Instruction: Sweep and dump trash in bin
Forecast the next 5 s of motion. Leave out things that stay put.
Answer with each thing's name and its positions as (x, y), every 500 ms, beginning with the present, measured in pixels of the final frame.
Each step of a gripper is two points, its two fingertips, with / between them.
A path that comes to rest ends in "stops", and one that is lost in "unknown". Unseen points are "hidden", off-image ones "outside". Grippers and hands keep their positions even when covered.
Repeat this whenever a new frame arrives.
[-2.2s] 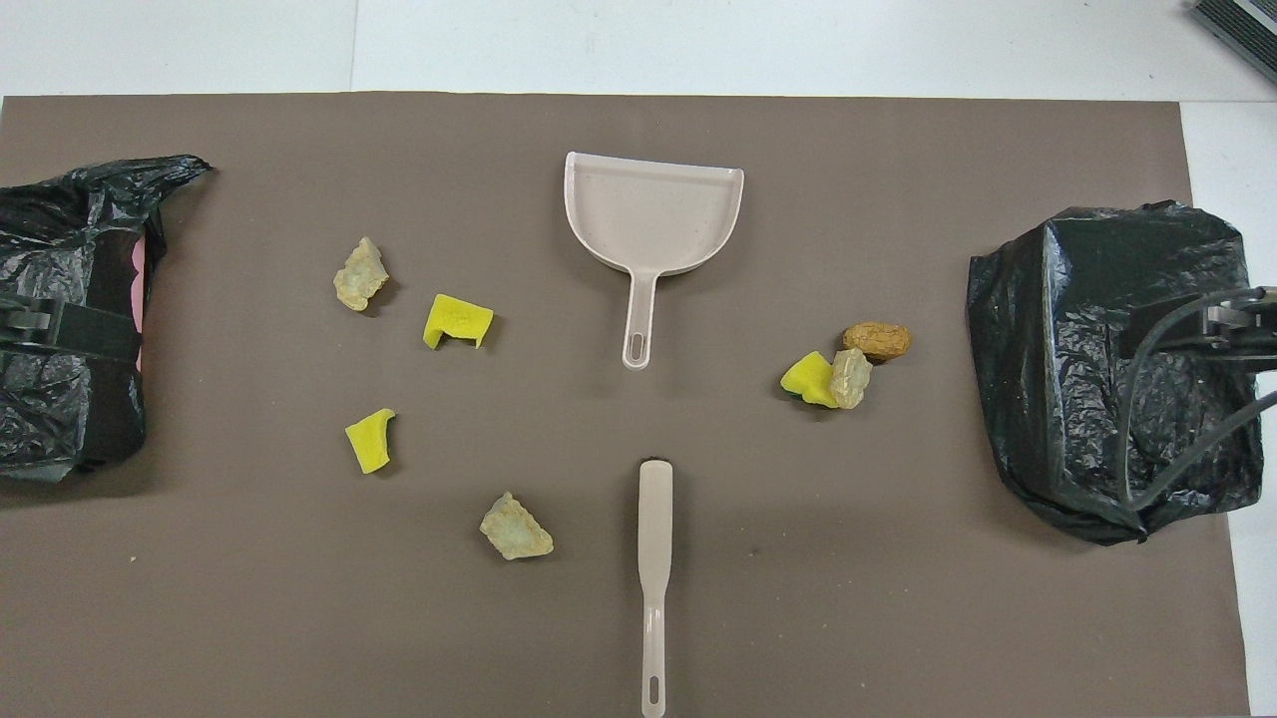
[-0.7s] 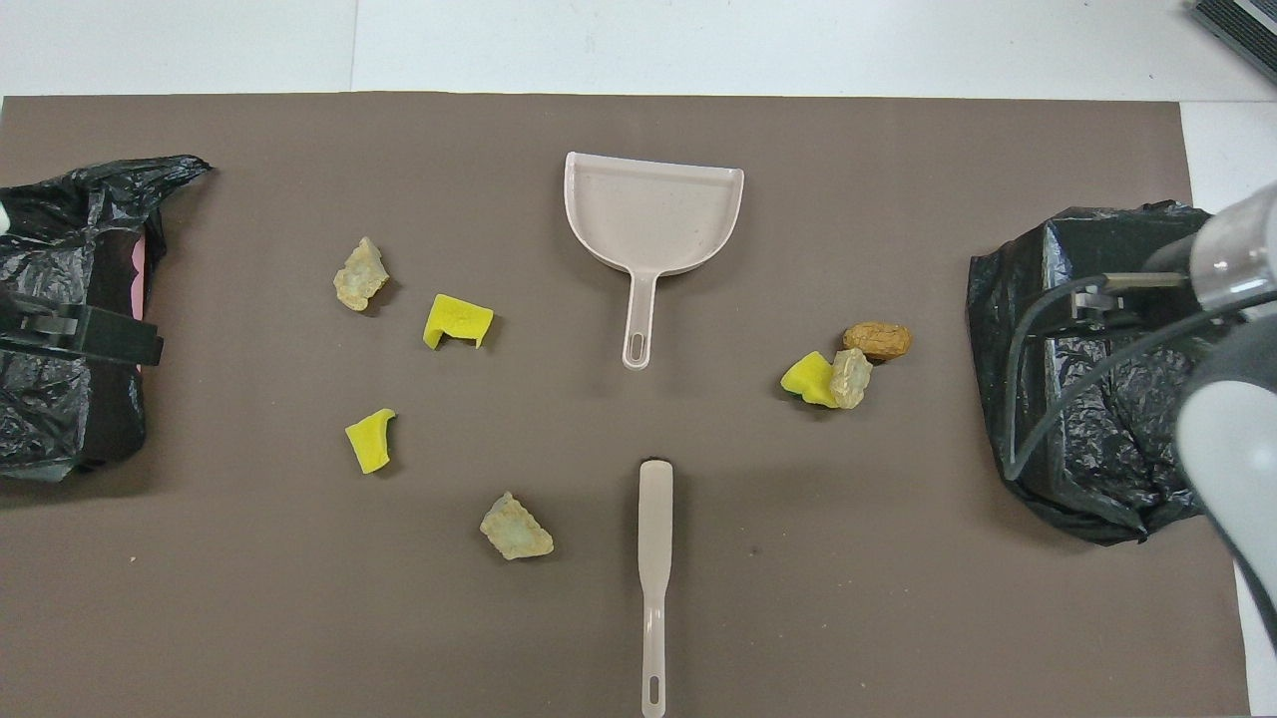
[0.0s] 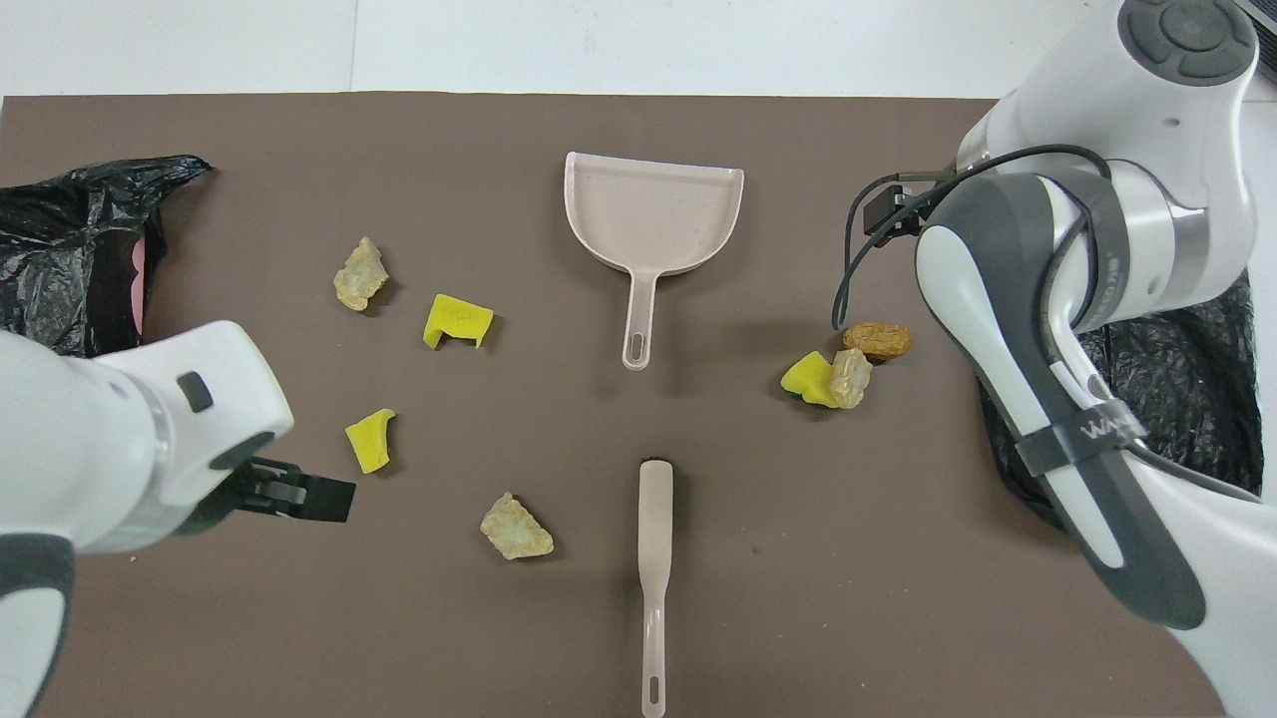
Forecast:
beige dustpan: (651, 231) (651, 231) (651, 231) (651, 231) (651, 231) (651, 231) (650, 230) (641, 219) (639, 205) (654, 275) (632, 348)
beige hand brush: (654, 582) (654, 582) (654, 582) (654, 582) (654, 582) (654, 582) (652, 583) (631, 588) (562, 602) (463, 544) (378, 465)
small yellow sponge piece: (369, 439) (369, 439) (369, 439) (369, 439) (369, 439) (369, 439) (369, 439) (369, 439) (369, 439) (368, 427) (364, 412)
robot's left gripper: (330, 493)/(220, 471) (519, 583)/(422, 565) (625, 629)/(538, 614) (685, 647)/(607, 632) (687, 658)/(622, 646) (680, 658)/(622, 648) (672, 660)/(631, 654) (643, 663)/(621, 661) (536, 699)/(514, 689) (446, 641)/(424, 633) (364, 529)/(342, 525)
robot's right gripper: (963, 238)/(878, 236) (905, 254)/(825, 246) (868, 259)/(792, 248) (727, 277)/(654, 259) (657, 289)/(587, 276) (660, 308)/(592, 306) (653, 313)/(613, 311) (662, 302)/(638, 303) (721, 279)/(699, 294) (783, 320)/(773, 345) (731, 363)/(724, 388)

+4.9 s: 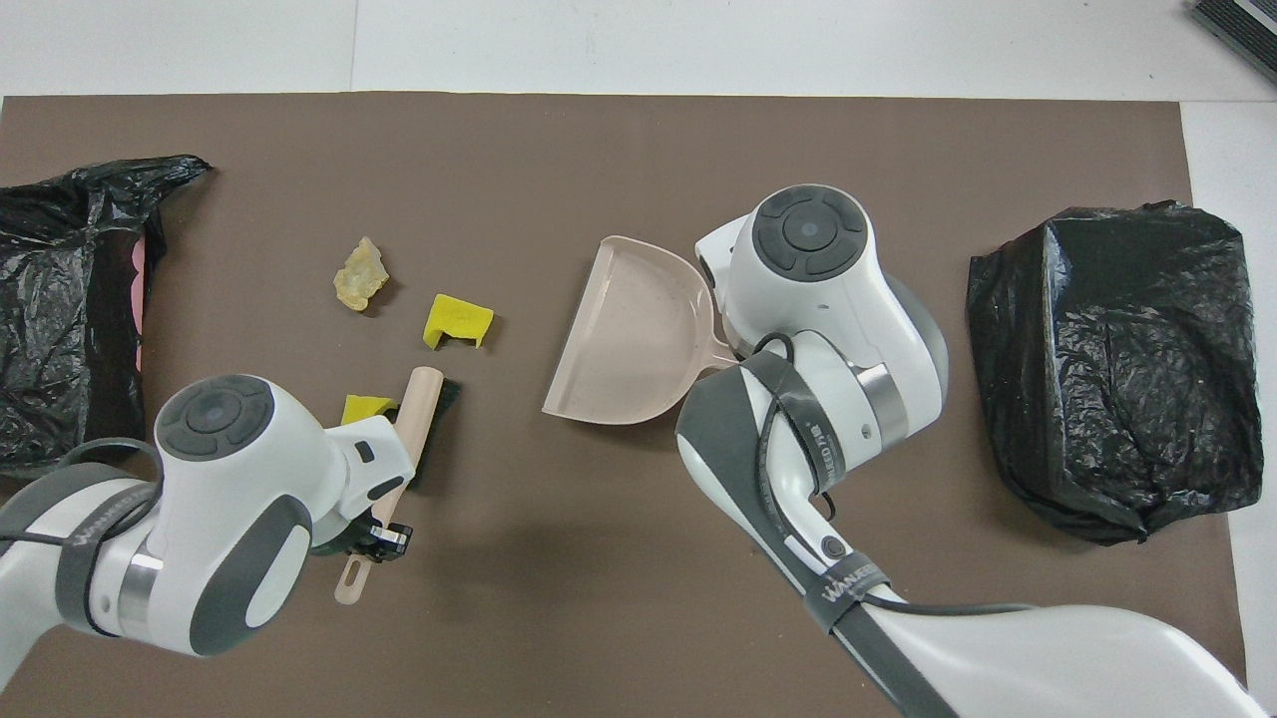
beige dustpan: (646, 339) (593, 373) (555, 391) stops
beige hand brush: (391, 479) (343, 429) (228, 441) (271, 483) (373, 494) (468, 478) (465, 457) (321, 347) (254, 282) (294, 293) (374, 338)
notched yellow sponge piece: (459, 319) (459, 319) (459, 319) (459, 319) (464, 315) (479, 303) stops
small yellow sponge piece: (367, 415) (357, 405) (349, 403) (356, 401) (402, 386) (497, 353) (523, 351) stops
flat beige food scrap: hidden (373, 457) (365, 449) (372, 447) (421, 437) (520, 421) (553, 421) stops
lumpy beige food scrap: (361, 275) (361, 275) (361, 275) (361, 275) (361, 275) (361, 275) (361, 275) hidden (361, 275) (369, 280) (433, 320)
robot's left gripper: (379, 551)/(358, 547) (331, 506)/(307, 502) (230, 513)/(206, 515) (288, 558)/(264, 565) (401, 550)/(380, 558) (490, 551)/(469, 551) (467, 534)/(445, 533) (310, 424)/(287, 421) (215, 351)/(195, 344) (269, 359)/(251, 349) (338, 410)/(321, 398)
robot's right gripper: (755, 352)/(748, 377) (700, 384)/(694, 408) (666, 408)/(659, 433) stops

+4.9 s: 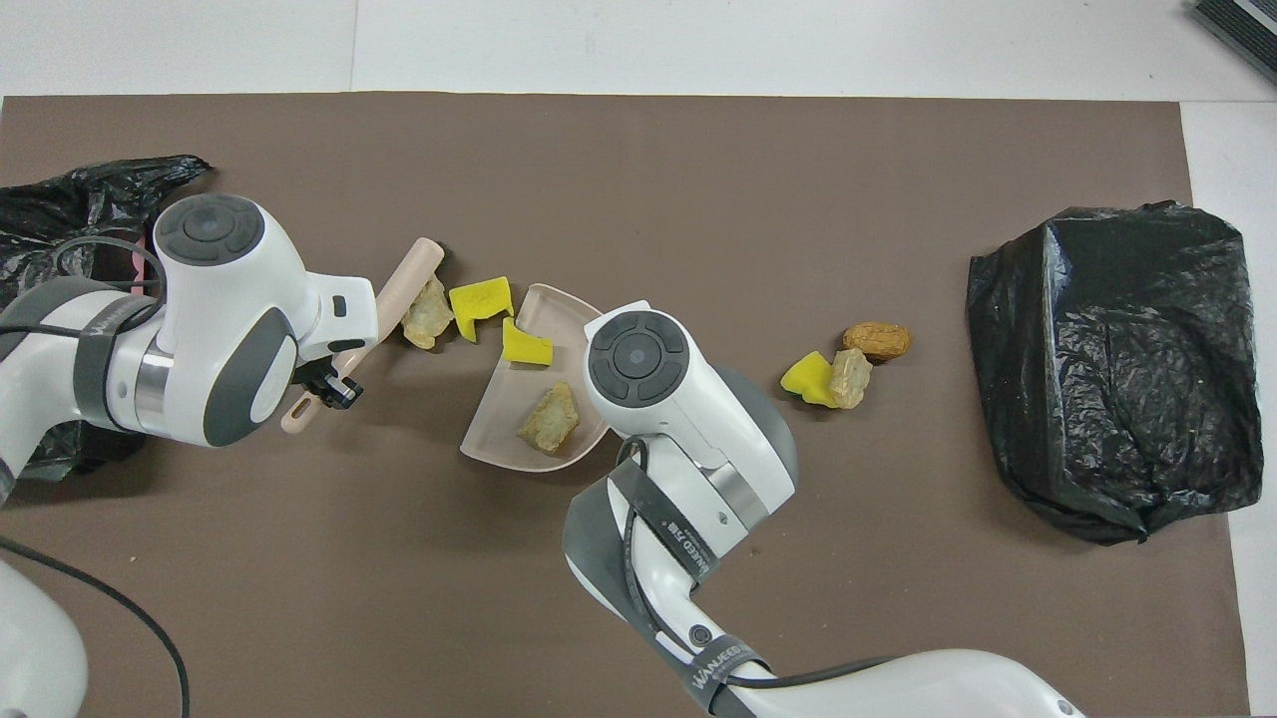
beige dustpan: (555, 385) (555, 385) (555, 385) (557, 383) (583, 353) (778, 293) (1029, 284) (1204, 339) (1236, 365) (1230, 380) (1247, 366)
beige hand brush: (367, 331) (424, 385) (444, 416) (401, 430) (390, 481) (485, 561) (579, 620) stops
notched yellow sponge piece: (479, 303) (529, 321) (553, 334) (557, 335) (586, 303) (769, 243) (997, 235) (1156, 290) (1158, 314) (1133, 348) (1114, 348)
small yellow sponge piece: (525, 345) (569, 355) (589, 366) (591, 369) (619, 344) (812, 292) (1053, 282) (1218, 315) (1217, 340) (1198, 371) (1184, 360)
flat beige food scrap: (551, 417) (551, 417) (550, 417) (551, 413) (574, 384) (761, 332) (1006, 329) (1187, 372) (1184, 393) (1157, 426) (1155, 437)
lumpy beige food scrap: (425, 313) (488, 365) (507, 382) (509, 378) (534, 347) (716, 290) (950, 291) (1122, 351) (1122, 382) (1098, 414) (1099, 429)
bin lined with black bag: (1115, 369) (1115, 369) (1115, 369) (1115, 369) (1115, 369) (1115, 369) (1115, 369) (1115, 369) (1115, 369) (1113, 392) (1111, 407)
robot's left gripper: (332, 399)/(315, 388) (394, 458)/(378, 447) (438, 491)/(418, 483) (397, 492)/(373, 489) (391, 560)/(366, 560) (504, 645)/(479, 646) (594, 711)/(572, 712) (595, 710)/(573, 711) (620, 618)/(549, 623) (523, 442)/(443, 441) (337, 349)/(238, 342)
robot's right gripper: (665, 412)/(656, 436) (665, 412)/(656, 436) (665, 412)/(656, 436) (665, 412)/(656, 435) (685, 389)/(674, 413) (876, 315)/(862, 340) (1196, 324)/(1187, 353) outside outside outside outside

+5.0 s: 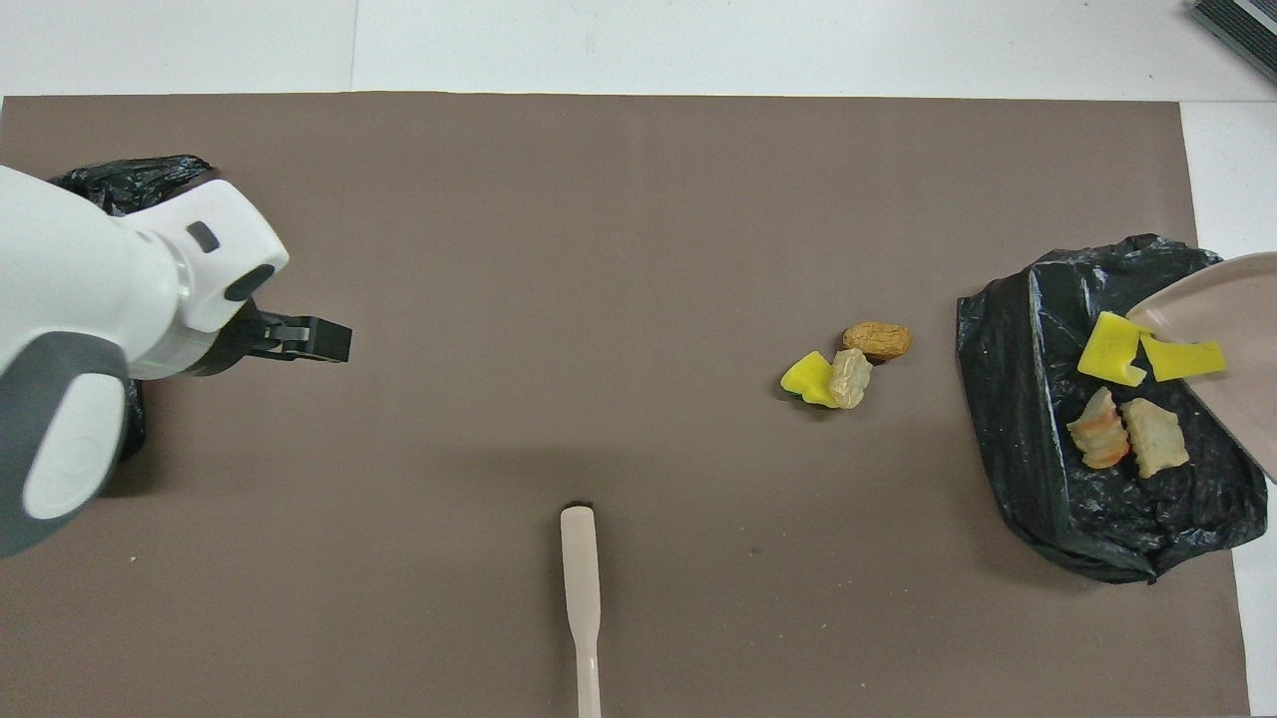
beige dustpan: (1247, 365) (1228, 361) (1181, 371) (936, 309) (743, 279) (622, 265) (564, 265) stops
small yellow sponge piece: (1183, 359) hidden hidden hidden (1143, 373) stops
robot's left gripper: (334, 348)/(235, 342) (161, 327)/(42, 315) (123, 315)/(1, 297) (112, 308)/outside (112, 310)/outside (112, 310)/outside (112, 310)/outside (112, 310)/outside (112, 310)/outside (133, 323)/(11, 303) (178, 311)/(59, 287)
robot's right gripper: outside outside outside (1070, 405)/(1041, 431) (756, 367)/(725, 372) (585, 352)/(558, 350) (573, 359)/(548, 359) (606, 368)/(528, 370) (602, 496)/(515, 508) (617, 660)/(538, 670) (649, 716)/outside

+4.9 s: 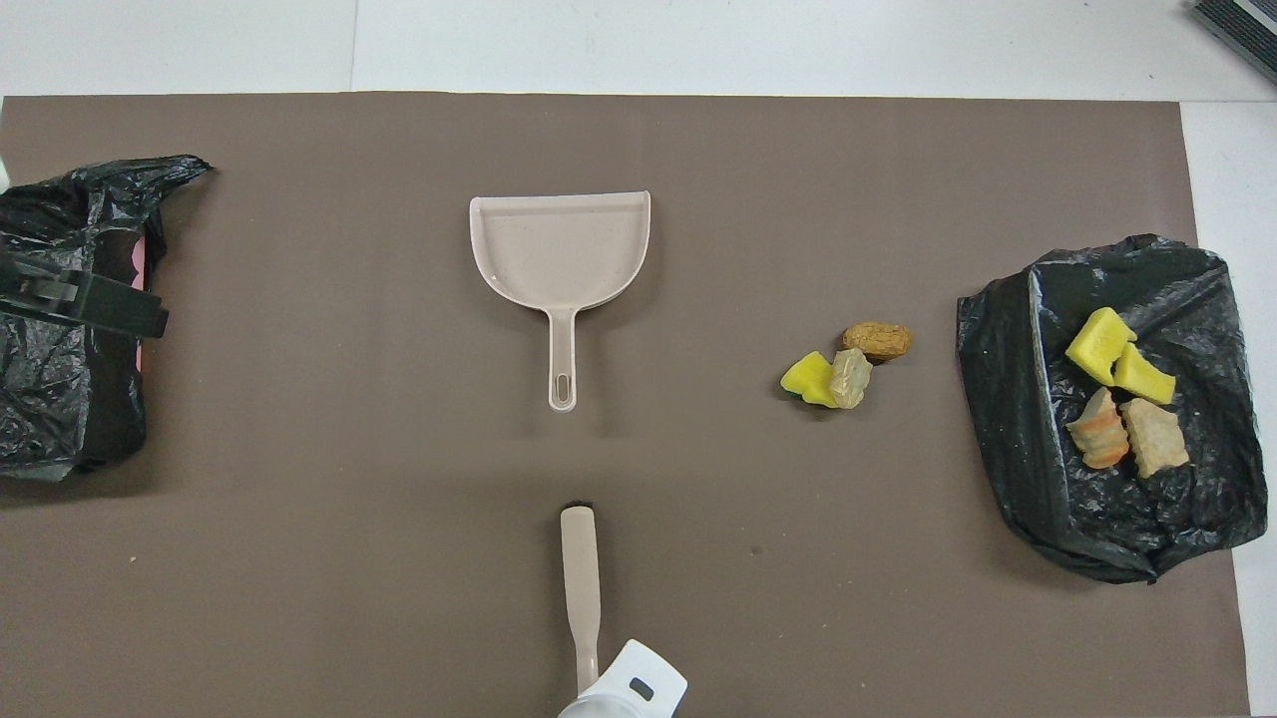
beige dustpan: (561, 269) (561, 269) (561, 269) (561, 269) (562, 269) (569, 262) (550, 289) (533, 332) (553, 371) (560, 397) (561, 404)
beige hand brush: (583, 620) (583, 620) (574, 624) (585, 611) (682, 568) (795, 511) (924, 452) (941, 418) (832, 437) (763, 434) (828, 434)
yellow sponge wedge: (808, 379) (808, 379) (808, 379) (808, 379) (808, 379) (808, 379) (808, 379) (813, 377) (757, 412) (701, 436) (692, 440)
striped beige food scrap: (850, 377) (850, 377) (850, 377) (850, 377) (850, 377) (850, 377) (850, 377) (850, 372) (774, 389) (713, 398) (706, 402)
brown oval nugget: (876, 339) (876, 339) (876, 339) (876, 339) (876, 339) (876, 339) (876, 339) (873, 334) (776, 347) (701, 347) (690, 347)
robot's left gripper: (151, 322)/(30, 299) (333, 291)/(229, 271) (512, 294)/(427, 278) (588, 346)/(516, 331) (583, 358)/(531, 350) (561, 354)/(536, 349) (481, 373)/(459, 357) (434, 387)/(422, 363) (453, 422)/(444, 397) (457, 451)/(449, 425) (456, 455)/(448, 429)
robot's right gripper: (645, 712)/outside (636, 710)/outside (601, 698)/(567, 703) (600, 687)/(578, 691) (692, 645)/(668, 646) (815, 588)/(790, 589) (964, 521)/(939, 526) (975, 474)/(953, 481) (859, 504)/(838, 509) (768, 512)/(747, 514) (888, 489)/(865, 495)

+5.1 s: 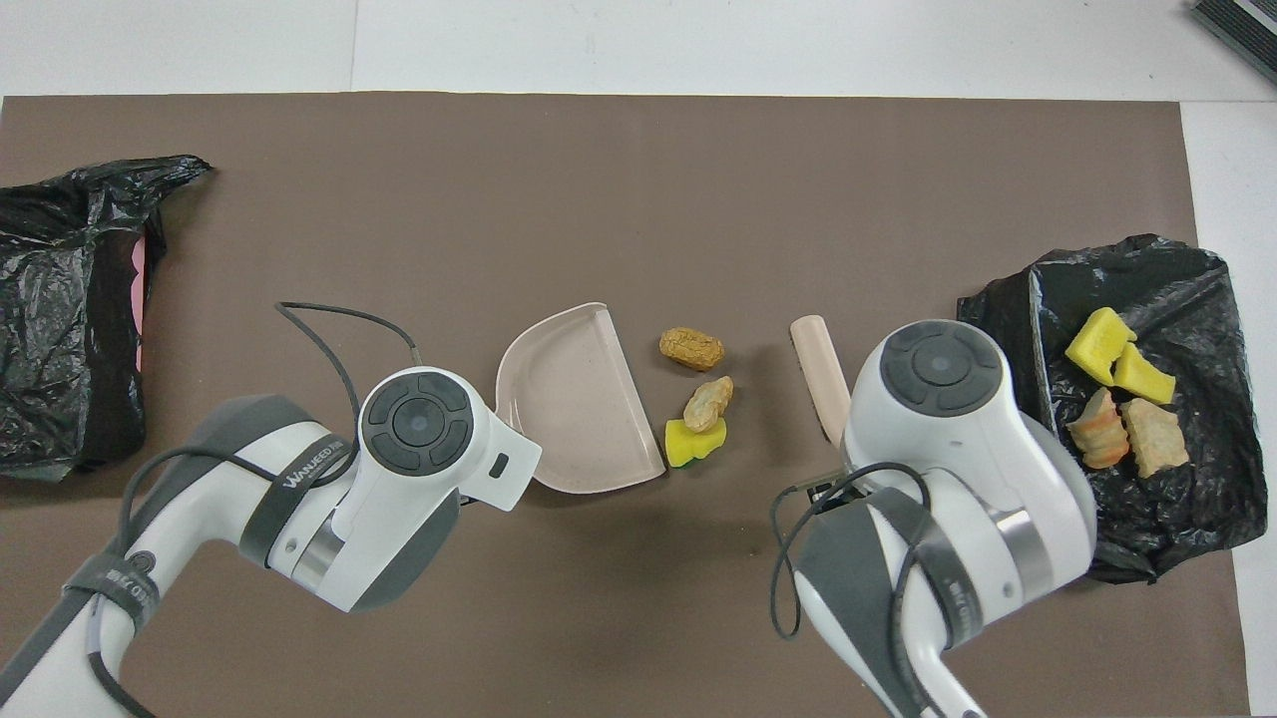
beige dustpan: (561, 405) (561, 405) (561, 405) (556, 401) (549, 395) (549, 395) (540, 394) (524, 392) (512, 399) (533, 412) (562, 418)
beige hand brush: (842, 435) (723, 487) (639, 453) (709, 396) (768, 361) (693, 403) (694, 409) (754, 387) (841, 388) (899, 426) (853, 466)
yellow sponge wedge: (692, 441) (676, 469) (595, 447) (604, 429) (598, 427) (591, 431) (575, 431) (550, 427) (533, 431) (552, 442) (580, 449)
striped beige food scrap: (706, 403) (678, 419) (567, 439) (563, 435) (557, 429) (553, 430) (536, 429) (510, 425) (493, 427) (512, 437) (540, 444)
brown oval nugget: (690, 347) (690, 347) (690, 347) (690, 347) (672, 358) (629, 385) (606, 396) (597, 395) (593, 398) (613, 405) (637, 410)
robot's left gripper: (456, 455)/(448, 430) (456, 455)/(448, 430) (453, 455)/(446, 430) (449, 453)/(442, 428) (442, 445)/(434, 420) (442, 446)/(434, 421) (438, 445)/(430, 420) (408, 428)/(404, 402) (390, 414)/(390, 388) (408, 422)/(409, 396) (456, 435)/(455, 409)
robot's right gripper: (880, 499)/(857, 505) (753, 551)/(732, 557) (659, 530)/(638, 532) (720, 465)/(697, 466) (841, 391)/(821, 400) (729, 456)/(710, 465) (651, 498)/(630, 502) (702, 464)/(678, 465) (858, 458)/(834, 458) (927, 509)/(905, 509) (884, 537)/(861, 538)

